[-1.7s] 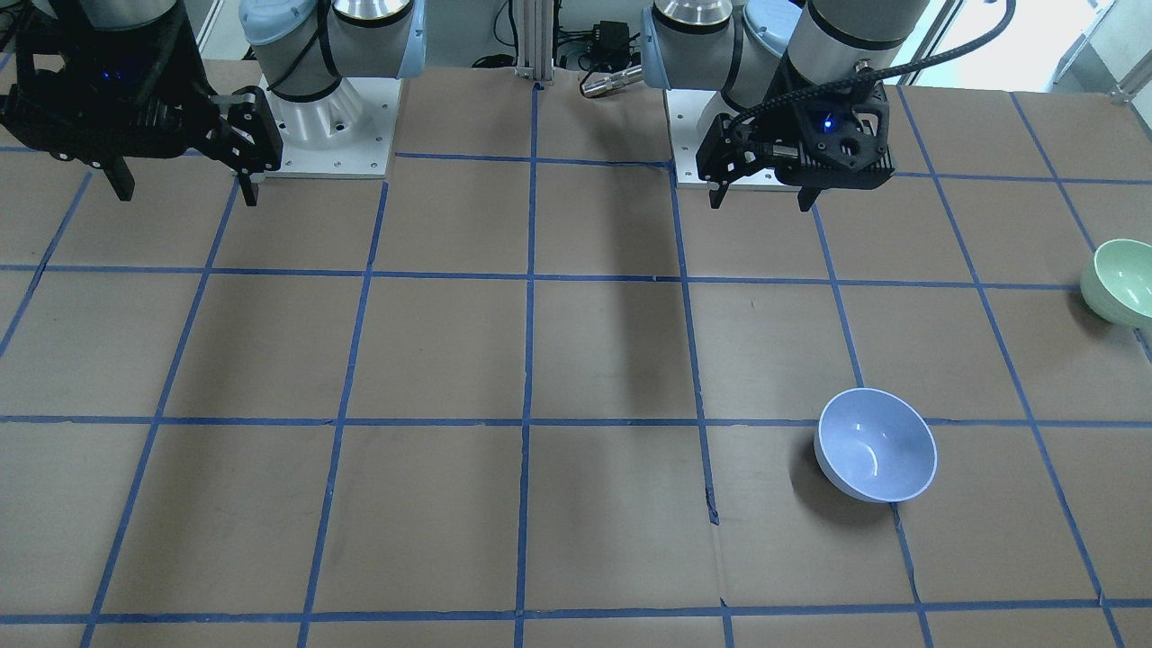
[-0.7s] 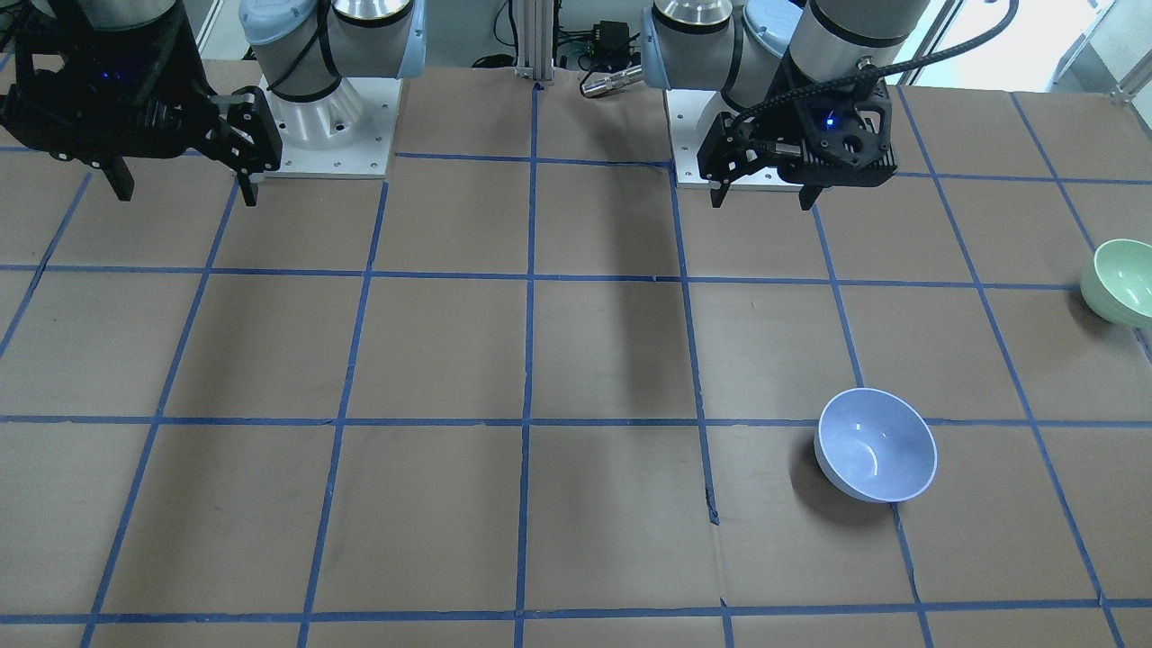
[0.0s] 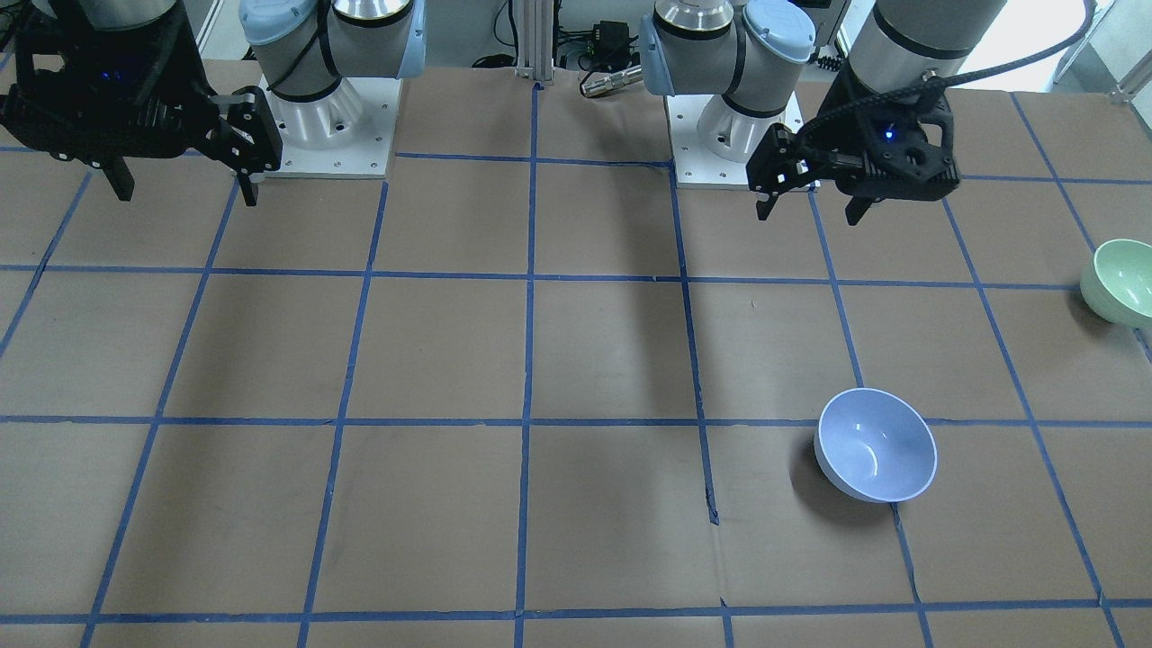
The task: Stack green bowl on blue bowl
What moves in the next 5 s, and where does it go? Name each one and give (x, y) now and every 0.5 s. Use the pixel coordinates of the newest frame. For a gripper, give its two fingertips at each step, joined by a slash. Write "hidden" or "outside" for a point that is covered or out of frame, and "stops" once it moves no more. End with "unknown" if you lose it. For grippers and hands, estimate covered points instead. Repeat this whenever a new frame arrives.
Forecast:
robot's left gripper: (844, 219)/(763, 215) (944, 235)/(863, 222) (1047, 234)/(968, 209) (1117, 224)/(1045, 189) outside/(1094, 194) outside/(1122, 194) outside/(1128, 204) (1142, 259)/(1105, 218) (1130, 268)/(1094, 227) (1129, 272)/(1093, 231) (1120, 270)/(1094, 241)

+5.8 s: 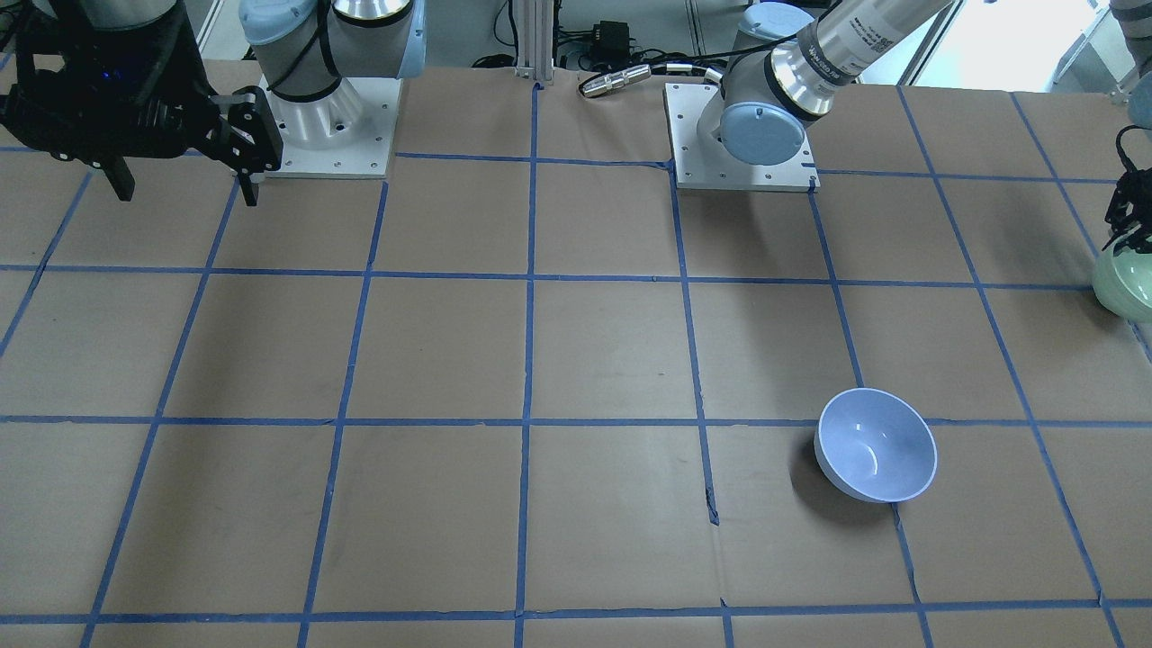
green bowl: (1134, 279) (1133, 278) (1137, 280) (1142, 293) (1149, 308) (1136, 342) (1100, 393) (1007, 424) (952, 438) (918, 441) (885, 444)
robot's left gripper: (1108, 255)/(1105, 251) (1107, 253)/(1105, 250) (1111, 250)/(1109, 247) (1133, 259)/(1131, 256) (1149, 266)/(1147, 264) (1142, 293)/(1139, 290) (1058, 343)/(1055, 340) (950, 376)/(947, 373) (896, 396)/(894, 393) (870, 406)/(867, 403) (865, 414)/(850, 394)

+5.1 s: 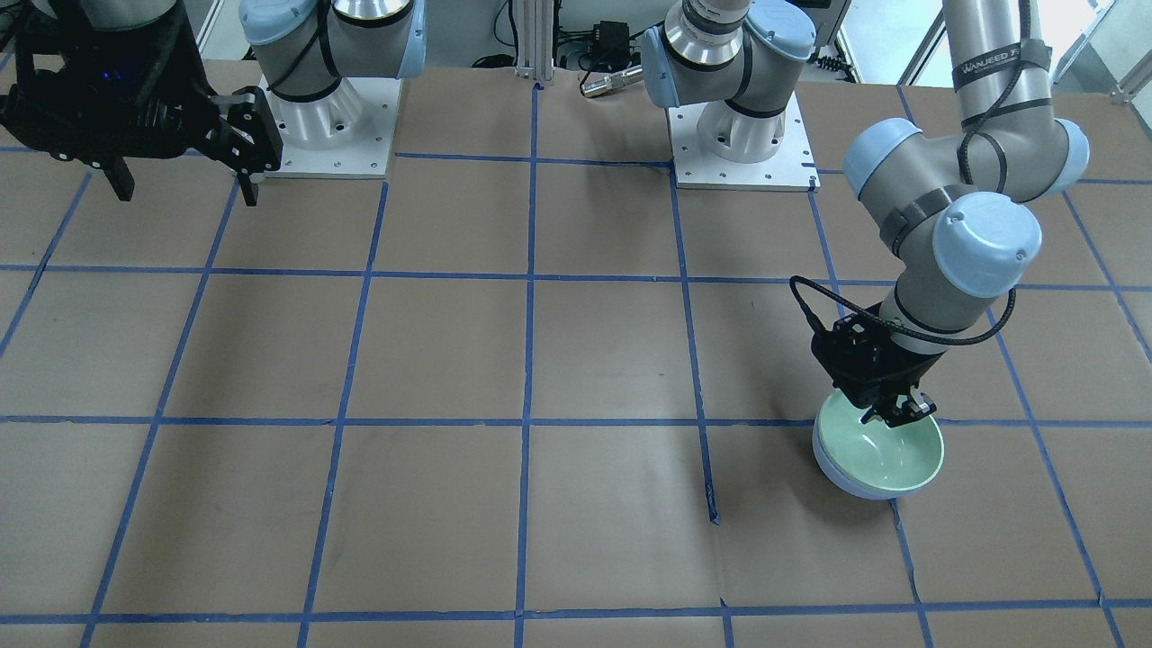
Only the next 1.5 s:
robot's left gripper: (863, 415)/(841, 387) (866, 382)/(811, 331) (848, 302)/(771, 278) (801, 238)/(722, 234)

